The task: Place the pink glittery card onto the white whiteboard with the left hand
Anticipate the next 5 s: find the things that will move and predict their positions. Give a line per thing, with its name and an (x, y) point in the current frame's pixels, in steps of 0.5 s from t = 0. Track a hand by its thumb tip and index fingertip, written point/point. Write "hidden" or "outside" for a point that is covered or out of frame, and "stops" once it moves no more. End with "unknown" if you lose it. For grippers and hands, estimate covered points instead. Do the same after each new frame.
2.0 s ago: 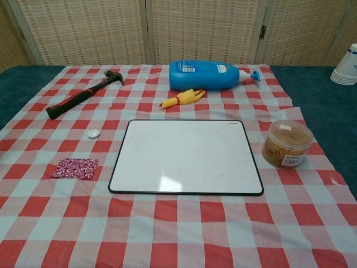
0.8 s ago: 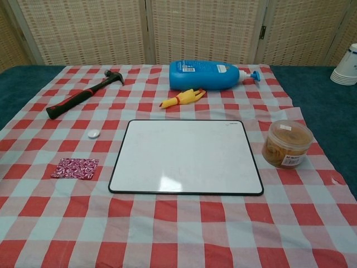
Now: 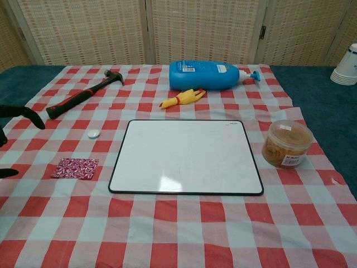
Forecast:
pink glittery card: (75, 169) (75, 169) (75, 169) (75, 169) (75, 169) (75, 169) (75, 169) (75, 169) (75, 169) (77, 166) (96, 157)
robot hand: (17, 172)/(43, 128) (58, 176)/(74, 143) (65, 170)/(75, 141) (68, 175)/(76, 146) (72, 180)/(81, 149) (68, 180)/(78, 151) (69, 180)/(78, 153) (68, 182)/(79, 156) (68, 181)/(78, 158) (70, 177)/(78, 155) (89, 168)/(97, 146)

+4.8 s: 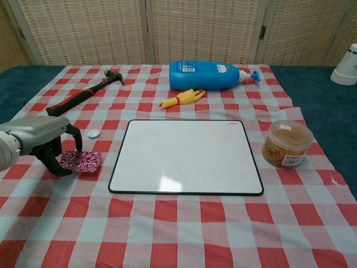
pink glittery card: (79, 161) (122, 150) (160, 143) (168, 150) stops
round white magnet: (94, 133) (94, 133) (94, 133) hidden hidden (94, 133) (94, 133) (94, 133) (94, 133) (95, 130) (122, 126)
robot hand: (71, 172)/(80, 151) (116, 161)/(122, 140) (154, 152)/(159, 129) (160, 154)/(168, 118) (127, 144)/(132, 121) (102, 139)/(106, 124) (96, 139)/(100, 126) (93, 140)/(96, 127) (92, 140)/(94, 128) (93, 135)/(94, 126) (121, 132)/(122, 121)

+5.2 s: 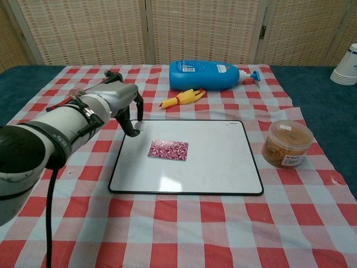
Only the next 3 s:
round white magnet: (141, 126) (160, 143) (169, 146) (170, 144) (172, 143) (171, 149) (171, 149)
robot hand: (139, 132)/(140, 121) (158, 150)/(160, 137) (167, 154)/(168, 141) (169, 151)/(169, 139) (169, 150)/(170, 138) (170, 150)/(170, 134) (136, 102)/(133, 93)

